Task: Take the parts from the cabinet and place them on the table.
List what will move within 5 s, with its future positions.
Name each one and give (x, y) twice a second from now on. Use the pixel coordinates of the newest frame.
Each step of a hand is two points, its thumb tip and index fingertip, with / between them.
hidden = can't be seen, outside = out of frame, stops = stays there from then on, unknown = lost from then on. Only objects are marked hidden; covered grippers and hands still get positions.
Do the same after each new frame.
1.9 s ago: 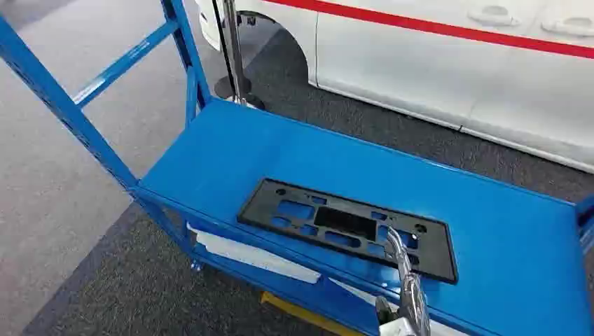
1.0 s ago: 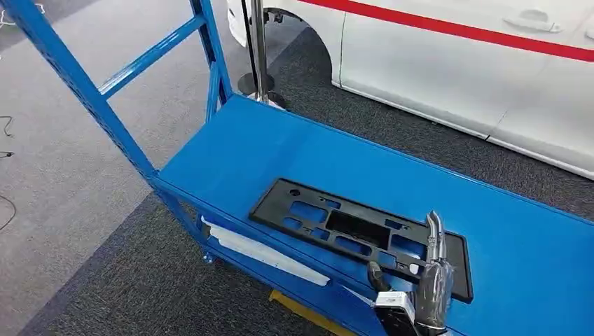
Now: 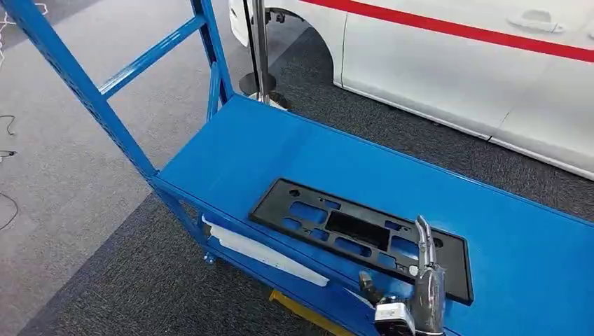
black plastic license plate holder: (361, 238) (374, 237) (360, 234) (371, 234) (362, 232) (370, 231) (368, 226) (382, 225) (383, 225) (392, 227) (391, 227)
right five-fingered robot hand: (363, 274)/(418, 222) (388, 275)/(409, 226) (391, 278)/(407, 226) (381, 290)/(392, 236) (367, 272)/(376, 221) (363, 257)/(372, 206) (372, 259)/(376, 198) (389, 258)/(393, 198) (413, 265)/(422, 202) (430, 265)/(440, 226) (436, 263)/(444, 237)

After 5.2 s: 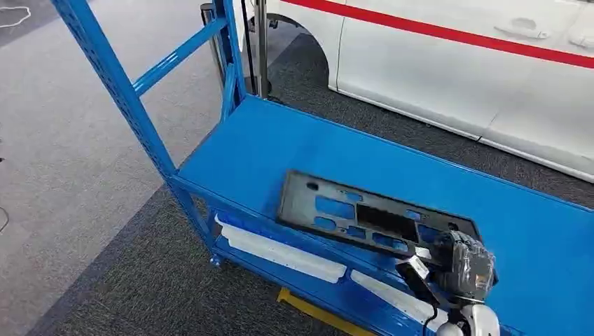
black plastic license plate holder: (386, 226) (473, 218) (468, 232) (462, 247) (459, 223) (469, 217) (494, 244) (514, 273) (522, 281) (523, 280) (515, 274)
right five-fingered robot hand: (436, 263)/(443, 238) (413, 278)/(411, 252) (407, 293)/(398, 273) (401, 308)/(386, 293) (406, 311)/(379, 295) (415, 307)/(391, 291) (444, 315)/(424, 301) (472, 323)/(458, 310) (478, 324)/(468, 312) (475, 325)/(466, 314) (468, 325)/(459, 314)

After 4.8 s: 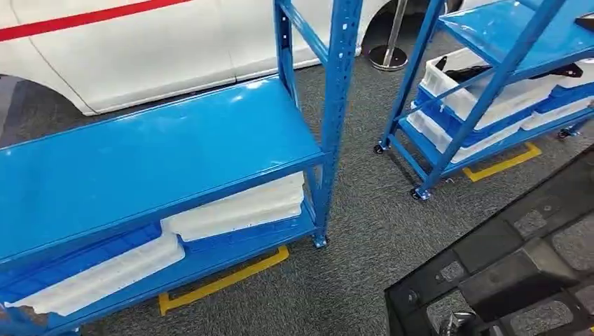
black plastic license plate holder: (520, 277) (509, 271) (502, 262) (494, 254) (493, 255) (493, 254) (493, 253) (492, 252) (492, 256) (496, 259) (499, 260)
right five-fingered robot hand: (471, 326)/(461, 315) (465, 324)/(455, 313) (459, 321)/(449, 310) (451, 318)/(440, 307) (450, 317)/(439, 306) (450, 317)/(439, 306) (450, 317)/(438, 306) (450, 317)/(438, 306) (451, 319)/(440, 309) (455, 321)/(445, 311) (458, 323)/(448, 313)

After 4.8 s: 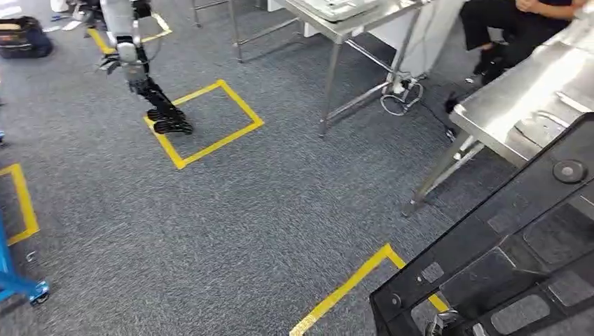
black plastic license plate holder: (498, 260) (499, 260) (498, 258) (493, 252) (489, 247) (491, 248) (487, 245) (483, 243) (476, 241) (470, 239) (464, 241)
right five-fingered robot hand: (458, 323)/(447, 313) (459, 324)/(449, 313) (458, 324)/(449, 313) (455, 323)/(445, 312) (452, 322)/(441, 311) (453, 322)/(443, 311) (450, 322)/(440, 311) (447, 322)/(435, 310) (442, 322)/(430, 312) (440, 323)/(427, 313) (435, 323)/(423, 312)

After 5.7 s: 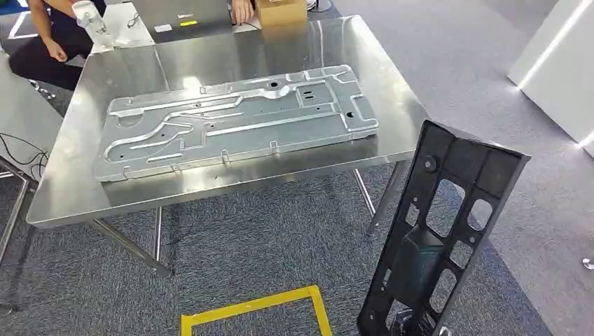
black plastic license plate holder: (436, 246) (418, 249) (452, 215) (432, 148) (406, 127) (367, 130) (322, 142) (310, 152) (320, 156) (330, 151) (332, 136)
right five-fingered robot hand: (415, 325)/(404, 314) (402, 326)/(393, 316) (456, 285)/(473, 266) (462, 207)/(470, 184) (439, 166)/(440, 140) (397, 148)/(393, 122) (357, 152)/(350, 131) (346, 164)/(339, 143) (353, 172)/(348, 145) (355, 174)/(350, 144) (354, 181)/(348, 156)

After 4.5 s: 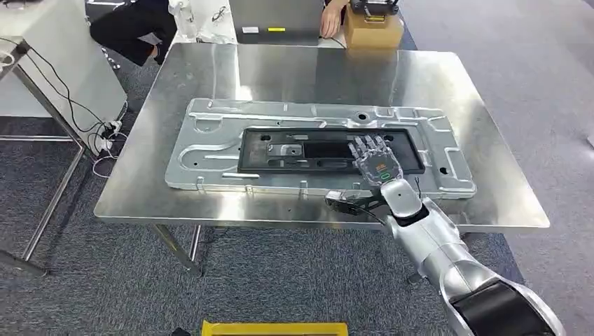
black plastic license plate holder: (330, 151) (332, 136) (332, 120) (331, 100) (328, 80) (328, 64) (339, 52) (352, 47) (399, 54) (452, 63) (516, 90)
right five-fingered robot hand: (355, 174)/(350, 144) (354, 181)/(348, 156) (352, 187)/(346, 166) (351, 192)/(343, 171) (351, 199)/(342, 178) (349, 206)/(341, 185) outside outside outside outside outside

